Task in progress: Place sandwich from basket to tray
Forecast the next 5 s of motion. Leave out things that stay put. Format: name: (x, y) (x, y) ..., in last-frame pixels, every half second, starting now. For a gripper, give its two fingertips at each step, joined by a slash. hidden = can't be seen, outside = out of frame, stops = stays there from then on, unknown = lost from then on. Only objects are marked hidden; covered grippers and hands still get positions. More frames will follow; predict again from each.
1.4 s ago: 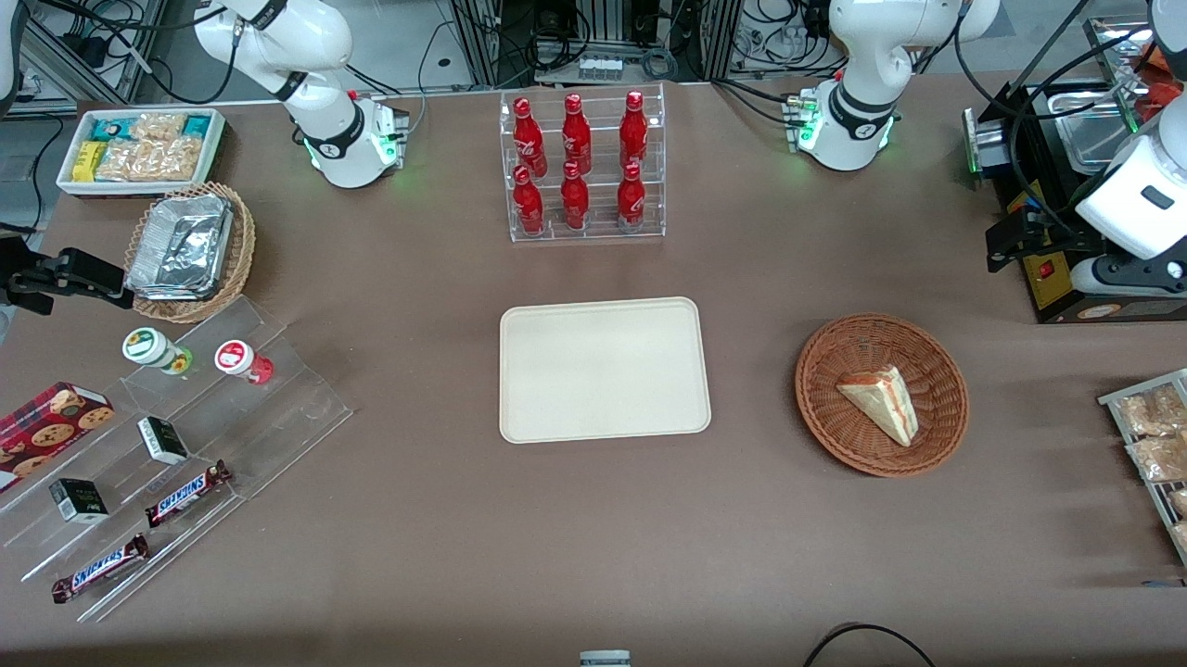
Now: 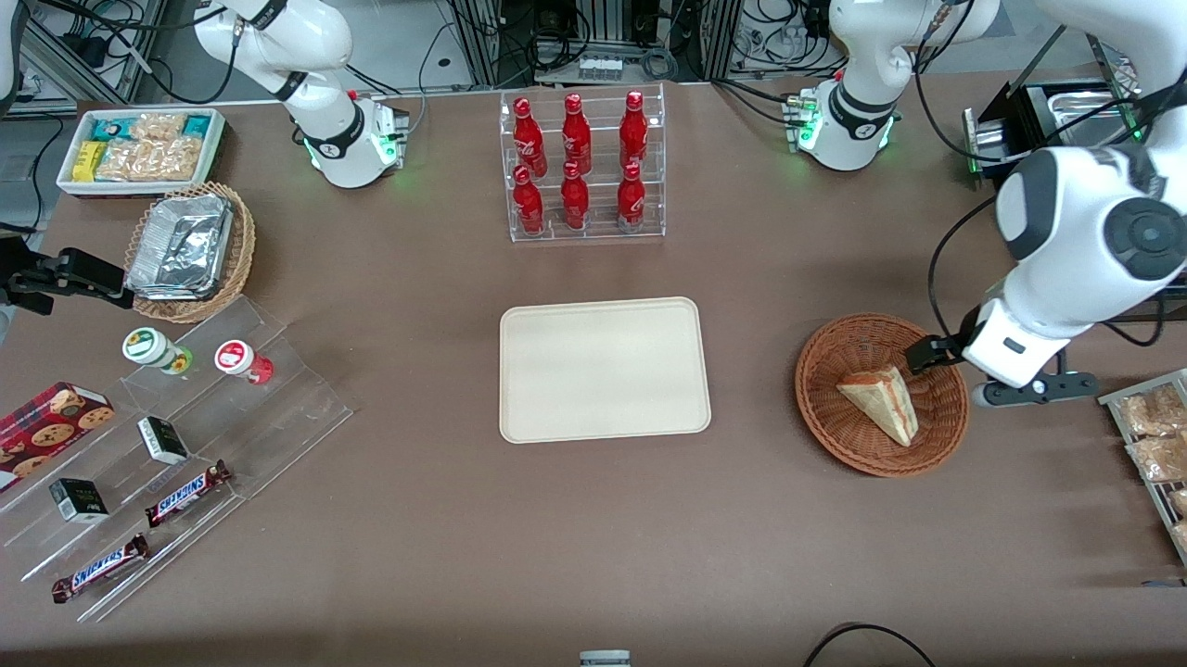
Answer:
triangular sandwich: (883, 402) (883, 402) (883, 402) (883, 402) (883, 402) (884, 406) (870, 403) (810, 394) (713, 383) (635, 372) (600, 365)
gripper: (915, 370)/(976, 362) (898, 380)/(947, 358) (883, 395)/(925, 370) (875, 398)/(916, 373) (870, 395)/(911, 371) (875, 392)/(893, 381) (876, 388)/(887, 383) (819, 366)/(829, 363) (697, 347)/(706, 346) (618, 345)/(626, 345) (595, 341)/(603, 341)

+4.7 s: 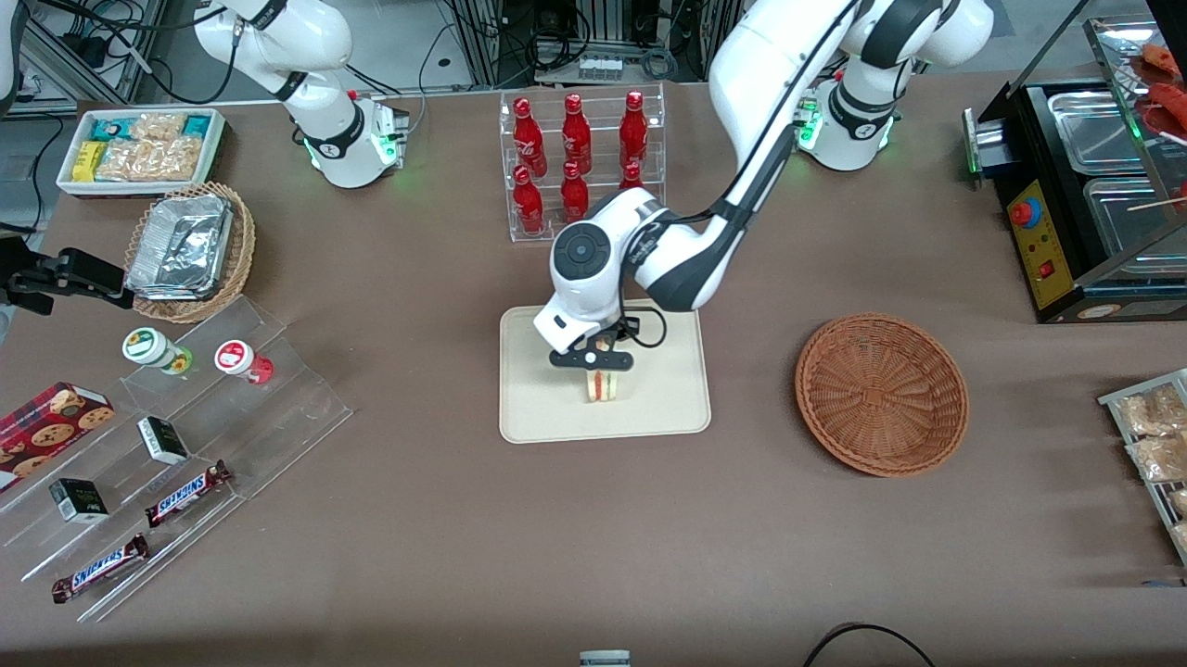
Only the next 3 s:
gripper: (599, 342)/(607, 342) (593, 341)/(605, 342) (572, 343)/(618, 344) (630, 340)/(689, 332) (786, 317)/(856, 304) (939, 277)/(1013, 270) (963, 258)/(1035, 253)

